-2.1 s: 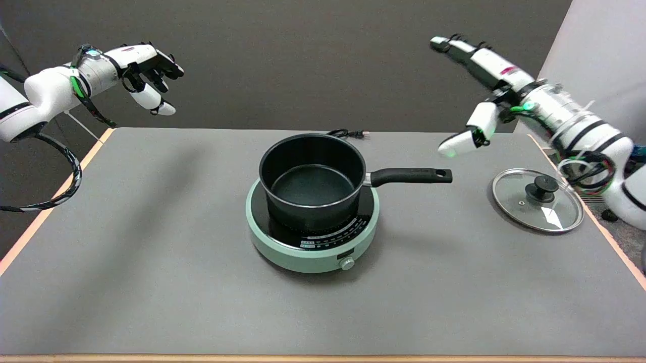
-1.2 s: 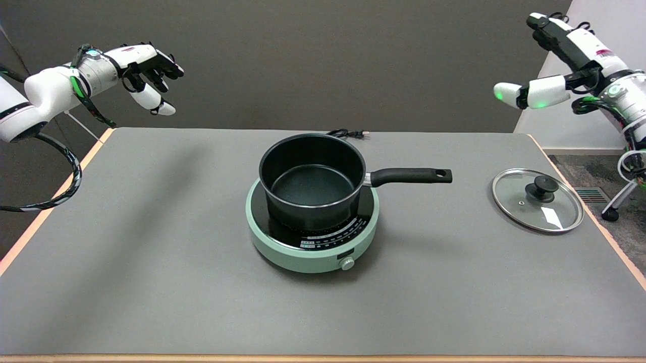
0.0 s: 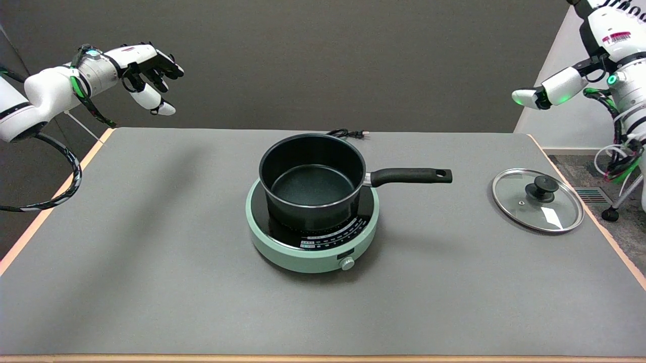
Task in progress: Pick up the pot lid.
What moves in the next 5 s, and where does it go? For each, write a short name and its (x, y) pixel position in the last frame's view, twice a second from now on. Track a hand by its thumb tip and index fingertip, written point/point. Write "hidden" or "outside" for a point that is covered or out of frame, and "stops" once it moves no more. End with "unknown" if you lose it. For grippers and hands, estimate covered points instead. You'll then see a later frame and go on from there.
right robot hand: (514, 96)/(565, 0) (502, 104)/(552, 0) (487, 113)/(535, 0) (488, 118)/(543, 0) (495, 121)/(556, 2) (500, 120)/(548, 14) (504, 120)/(539, 26) (506, 120)/(538, 35) (509, 121)/(536, 44) (509, 122)/(535, 48) (507, 110)/(531, 70)

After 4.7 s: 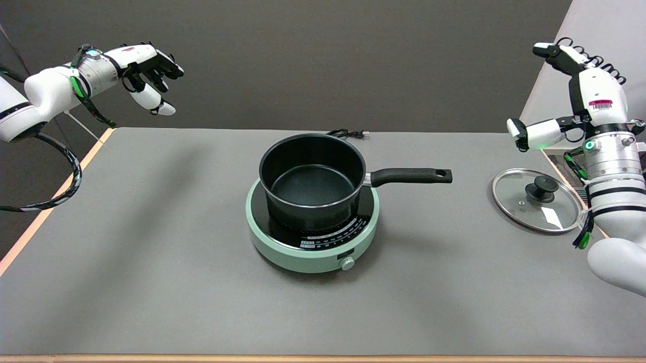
right robot hand: (509, 122)/(535, 48) (506, 102)/(529, 85) (524, 97)/(534, 91) (534, 111)/(539, 103) (544, 133)/(552, 121) (551, 150)/(560, 136) (549, 161)/(557, 146) (545, 169)/(551, 153) (539, 179)/(545, 162) (536, 185)/(541, 169) (535, 189)/(538, 173)

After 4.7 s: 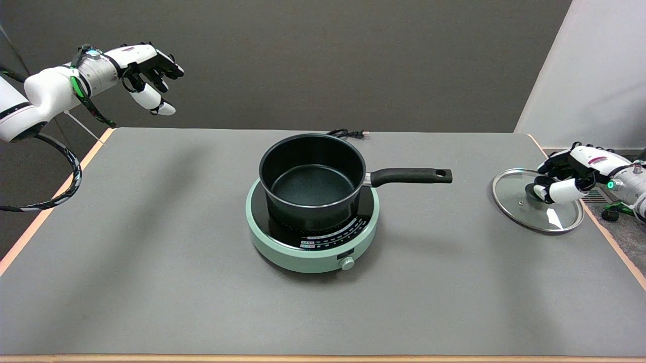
glass pot lid: (537, 201) (537, 201) (537, 201) (537, 201) (537, 201) (537, 202) (539, 202) (539, 201) (539, 201) (538, 195) (535, 186)
robot's hand: (565, 175) (560, 176) (560, 177) (563, 179) (559, 181) (558, 184) (557, 184) (557, 183) (557, 183) (554, 178) (550, 168)

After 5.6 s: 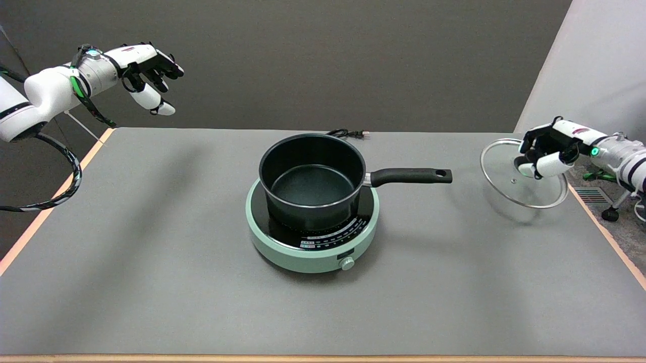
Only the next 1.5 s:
glass pot lid: (524, 172) (508, 153) (502, 139) (497, 124)
right robot hand: (520, 168)/(522, 149) (508, 148)/(509, 129) (501, 135)/(502, 112) (493, 122)/(496, 95)

